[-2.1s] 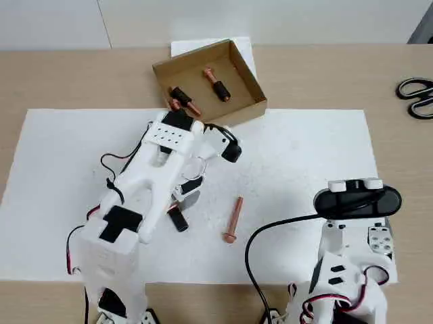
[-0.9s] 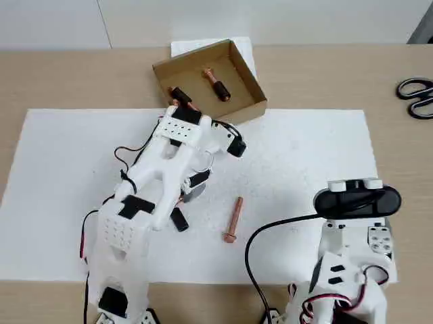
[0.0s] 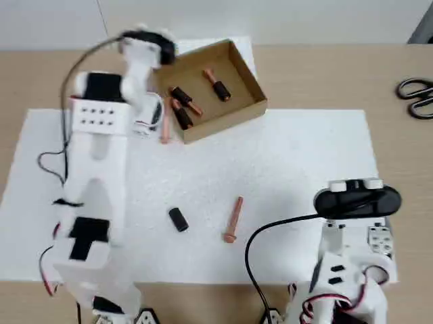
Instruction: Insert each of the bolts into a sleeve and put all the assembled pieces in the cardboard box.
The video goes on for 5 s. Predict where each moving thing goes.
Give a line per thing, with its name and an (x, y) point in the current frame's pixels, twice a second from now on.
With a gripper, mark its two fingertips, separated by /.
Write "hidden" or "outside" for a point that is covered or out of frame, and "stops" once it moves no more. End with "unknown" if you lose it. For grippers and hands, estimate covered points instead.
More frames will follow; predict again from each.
copper bolt: (166, 120) (164, 102) (162, 84) (168, 70) stops
left gripper: (164, 117)/(158, 113) (173, 137)/(166, 132) (181, 156)/(174, 151) (195, 185)/(187, 180) (225, 205)/(220, 198) (235, 221)/(233, 213) (242, 238)/(238, 225) (229, 236)/(226, 223) (220, 223)/(218, 211) (229, 205)/(223, 195) (248, 199)/(234, 190)

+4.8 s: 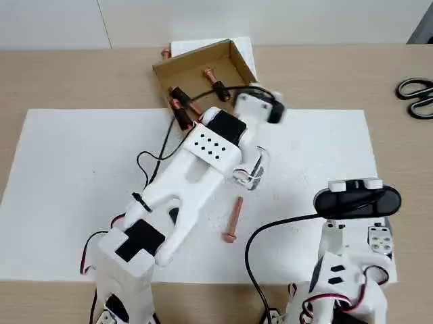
copper bolt: (233, 220) (233, 220) (233, 220) (233, 220) (233, 220) (240, 197) (251, 159) (215, 169) (179, 179) (159, 178) (162, 165)
left gripper: (250, 190)/(237, 181) (245, 213)/(229, 204) (241, 224)/(226, 216) (239, 228)/(226, 221) (237, 232)/(226, 226) (242, 210)/(232, 205) (252, 170)/(242, 166) (211, 178)/(205, 172) (170, 187)/(168, 178) (147, 184)/(147, 174) (149, 172)/(149, 162)

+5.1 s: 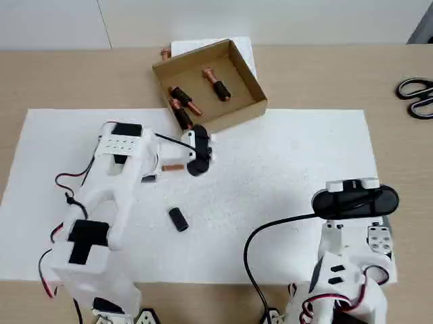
copper bolt: (162, 168) (170, 176) (171, 170) (173, 164) (174, 181) (175, 197) (175, 204) stops
left gripper: (150, 175)/(150, 165) (159, 182)/(160, 171) (164, 175)/(166, 165) (170, 169)/(172, 159) (179, 162)/(176, 157) (188, 155)/(180, 155) (195, 162)/(178, 163) (201, 178)/(172, 179) (207, 185)/(161, 190) (195, 176)/(153, 175) (194, 190)/(157, 177)

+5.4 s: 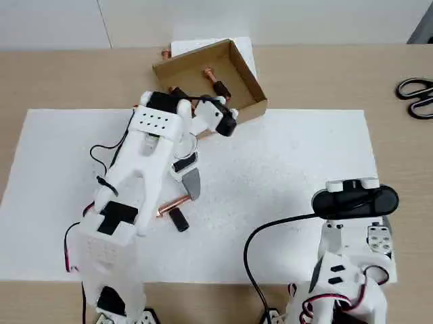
copper bolt: (175, 204) (175, 204) (174, 198) (173, 192) (170, 184) (162, 175) (158, 171) (167, 191) (168, 194) stops
left gripper: (194, 200)/(161, 180) (194, 217)/(166, 194) (187, 207)/(167, 191) (180, 197)/(168, 187) (173, 189)/(165, 182) (165, 181)/(157, 175) (156, 179)/(150, 173) (147, 196)/(147, 184) (142, 198)/(143, 180) (150, 179)/(144, 168) (176, 150)/(159, 160)

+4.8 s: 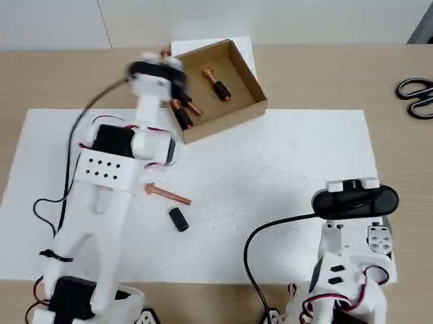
copper bolt: (168, 194) (168, 194) (168, 194) (168, 194) (168, 194) (168, 194) (168, 195) (168, 196) (167, 197) (175, 186) (184, 172)
black sleeve: (178, 219) (178, 219) (178, 219) (178, 219) (178, 219) (178, 219) (175, 223) (172, 227) (169, 231) (168, 233) (167, 234)
left gripper: (164, 157)/(147, 155) (183, 148)/(165, 166) (182, 157)/(160, 183) (177, 172)/(155, 201) (177, 179)/(156, 205) (177, 187)/(157, 209) (173, 189)/(158, 207) (169, 190)/(158, 203) (165, 191)/(158, 200) (173, 177)/(166, 183) (184, 159)/(176, 164)
right gripper: (338, 204)/(351, 204) (338, 204)/(351, 204) (338, 204)/(351, 204) (338, 204)/(351, 204) (338, 204)/(351, 204) (338, 204)/(351, 204) (338, 204)/(351, 204) (338, 204)/(351, 204) (338, 204)/(351, 204) (330, 206)/(343, 205) (320, 209)/(333, 206)

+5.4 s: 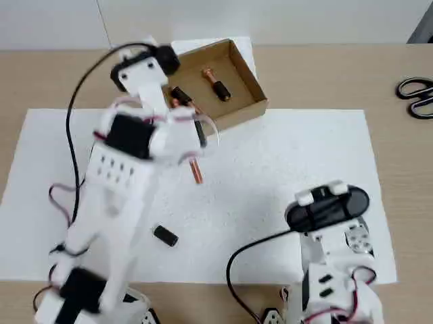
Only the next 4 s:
copper bolt: hidden (164, 70) (160, 70) (154, 71) (147, 72) (135, 79) (121, 88) (115, 102) (114, 105)
copper bolt: (192, 161) hidden (167, 157) (188, 175) (207, 136) (207, 129) (203, 134) (210, 146) (215, 157)
black sleeve: hidden hidden (247, 158) (225, 173) (221, 176) (223, 175) stops
left gripper: (193, 145)/(183, 148) (174, 158)/(164, 159) (171, 149)/(160, 150) (192, 166)/(181, 165) (213, 130)/(202, 127) (213, 125)/(198, 123) (208, 131)/(189, 131) (214, 140)/(197, 141) (220, 151)/(204, 151)
right gripper: (312, 211)/(325, 207) (296, 217)/(310, 211) (248, 169)/(264, 161) (216, 175)/(231, 164) (213, 178)/(227, 167) (215, 177)/(229, 166) stops

